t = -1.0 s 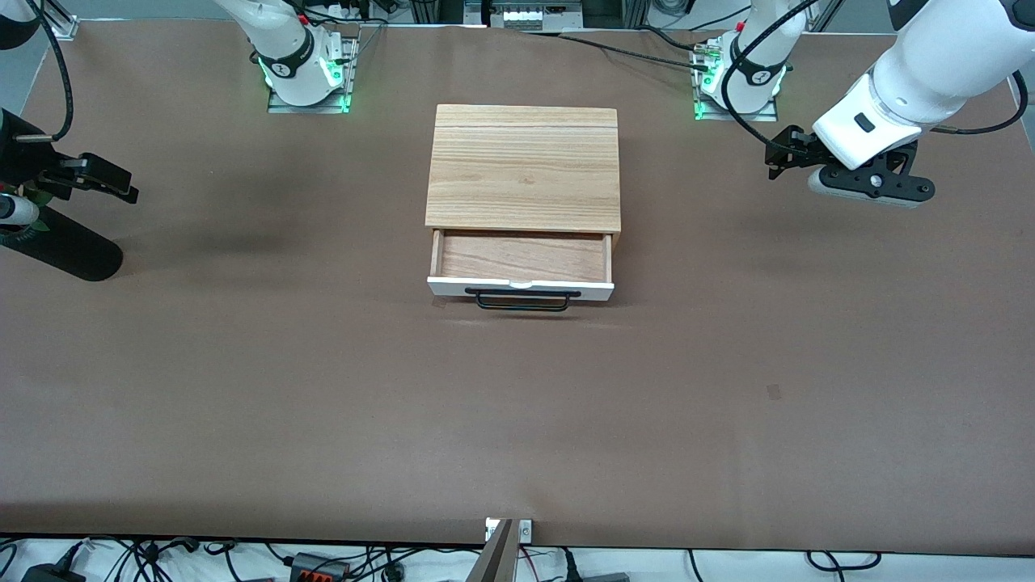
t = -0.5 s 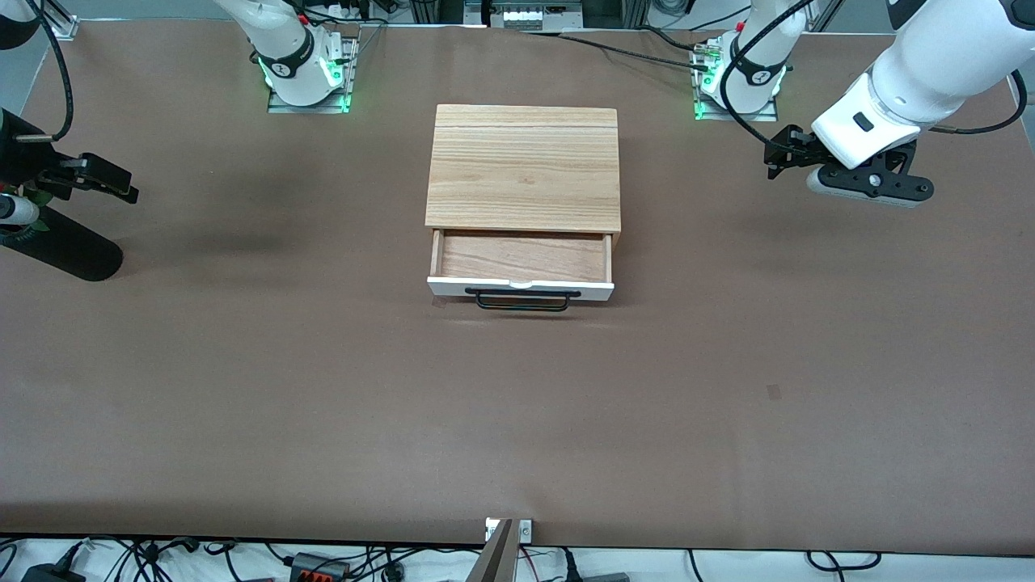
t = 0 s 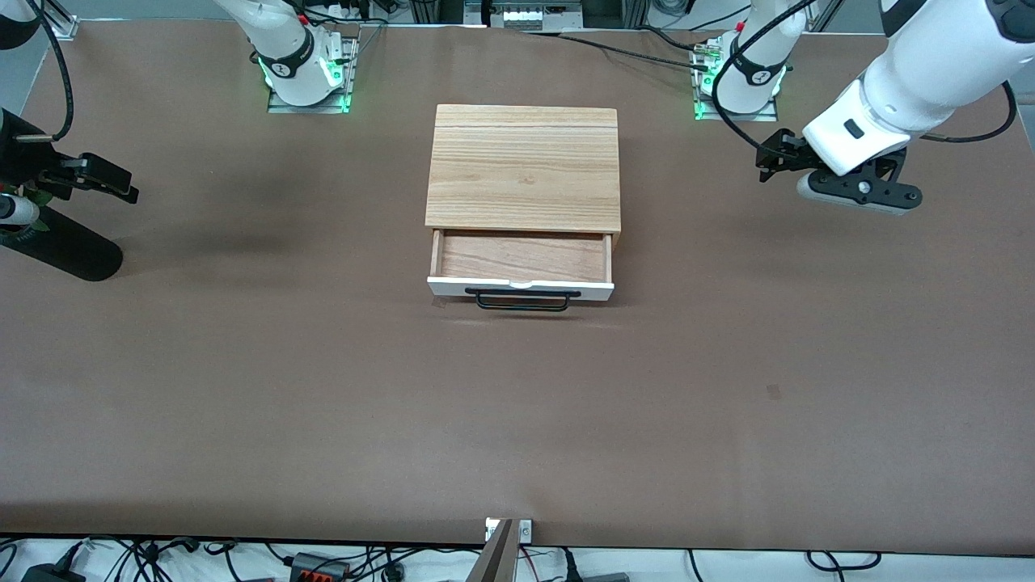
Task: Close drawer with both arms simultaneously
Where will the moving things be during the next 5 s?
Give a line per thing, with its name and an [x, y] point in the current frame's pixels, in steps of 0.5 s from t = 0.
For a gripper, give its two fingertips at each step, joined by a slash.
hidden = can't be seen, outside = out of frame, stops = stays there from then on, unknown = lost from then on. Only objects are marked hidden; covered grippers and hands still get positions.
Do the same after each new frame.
white-fronted wooden drawer: [522, 243] [522, 243] [522, 243] [522, 243] [522, 243] [522, 243] [522, 243] [523, 237] [523, 222] [524, 207] [524, 199]
robot's left gripper: [763, 178]/[822, 189] [706, 202]/[757, 216] [630, 239]/[673, 252] [596, 277]/[632, 288] [596, 299]/[635, 311] [590, 309]/[633, 322] [580, 302]/[623, 315] [582, 296]/[624, 308] [581, 282]/[622, 295] [579, 253]/[620, 268] [579, 243]/[619, 257]
robot's right gripper: [73, 195]/[134, 199] [75, 196]/[136, 199] [130, 209]/[187, 207] [245, 269]/[285, 266] [337, 330]/[375, 328] [393, 334]/[431, 330] [402, 326]/[440, 321] [419, 307]/[457, 302] [421, 297]/[459, 291] [427, 273]/[464, 266] [429, 255]/[466, 248]

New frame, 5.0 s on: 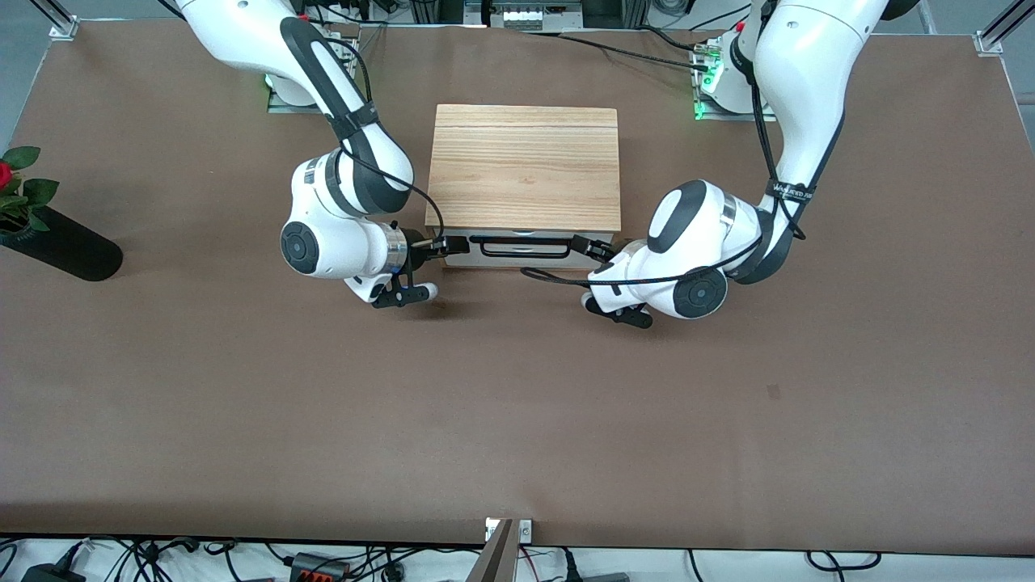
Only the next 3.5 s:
robot's left gripper: [579, 243]/[619, 257] [579, 244]/[618, 257] [584, 264]/[624, 276] [648, 273]/[689, 288] [725, 263]/[775, 281] [810, 213]/[874, 218] [805, 221]/[868, 224] [803, 199]/[864, 200]
robot's right gripper: [429, 255]/[466, 248] [429, 258]/[466, 250] [384, 276]/[425, 265] [191, 246]/[248, 239] [89, 199]/[158, 198] [85, 224]/[144, 226] [56, 190]/[120, 192] [50, 193]/[114, 197]

